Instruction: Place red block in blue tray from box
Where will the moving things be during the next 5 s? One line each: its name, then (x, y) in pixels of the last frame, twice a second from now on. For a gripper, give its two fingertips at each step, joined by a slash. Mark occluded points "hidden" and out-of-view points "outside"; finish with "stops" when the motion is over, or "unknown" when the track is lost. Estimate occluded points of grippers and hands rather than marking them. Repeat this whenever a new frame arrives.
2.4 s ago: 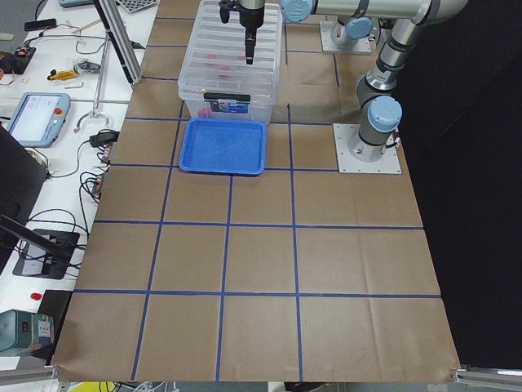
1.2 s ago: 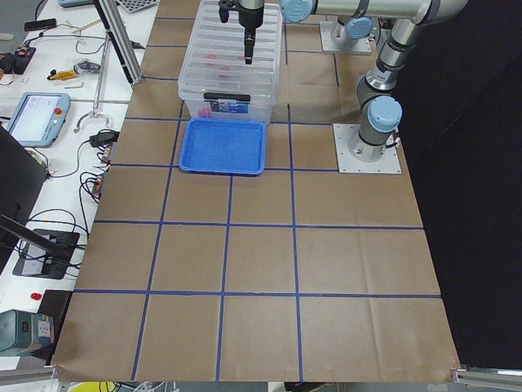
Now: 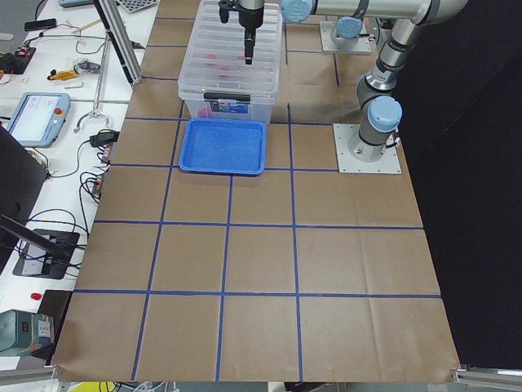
clear plastic box lid: (234, 46) (234, 45) (234, 45) (234, 45) (235, 42) (236, 39) (236, 34) (237, 30) (238, 26) (238, 23) (239, 22)
robot's left gripper: (248, 65)/(250, 49) (248, 65)/(249, 49) (248, 65)/(249, 49) (248, 65)/(249, 49) (248, 65)/(250, 49) (248, 66)/(251, 50) (245, 67)/(256, 53) (243, 67)/(262, 56) (239, 66)/(262, 61) (228, 71)/(251, 71) (224, 73)/(246, 75)
robot's right gripper: outside outside (252, 3)/outside (253, 9)/outside (251, 9)/outside (251, 5)/outside outside outside outside outside outside

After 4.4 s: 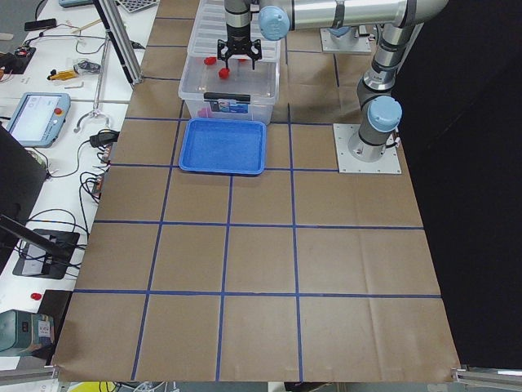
red block: hidden hidden hidden hidden hidden hidden (232, 86) (229, 99) (226, 112) (224, 126) (223, 139)
robot's left gripper: (230, 69)/(254, 69) (225, 71)/(247, 73) (222, 84)/(242, 86) (227, 101)/(246, 103) (228, 105)/(242, 107) (229, 103)/(236, 104) (230, 92)/(237, 92) (228, 83)/(237, 84) (224, 104)/(233, 103) (222, 127)/(231, 127) (219, 143)/(227, 143)

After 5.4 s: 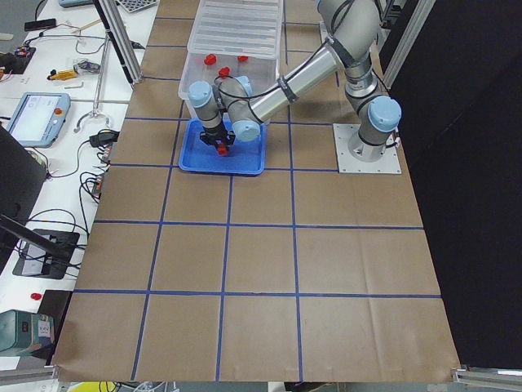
clear plastic box lid: (239, 20) (239, 20) (239, 21) (238, 24) (238, 26) (237, 29) (236, 33) (235, 37) (234, 42) stops
robot's left gripper: (220, 149)/(228, 149) (212, 142)/(232, 141) (220, 115)/(243, 112) (237, 89)/(260, 81) (246, 78)/(265, 64) (249, 63)/(261, 47) (246, 58)/(247, 42) stops
robot's right gripper: outside outside outside outside outside outside outside (260, 2)/outside (261, 5)/outside (261, 6)/outside outside

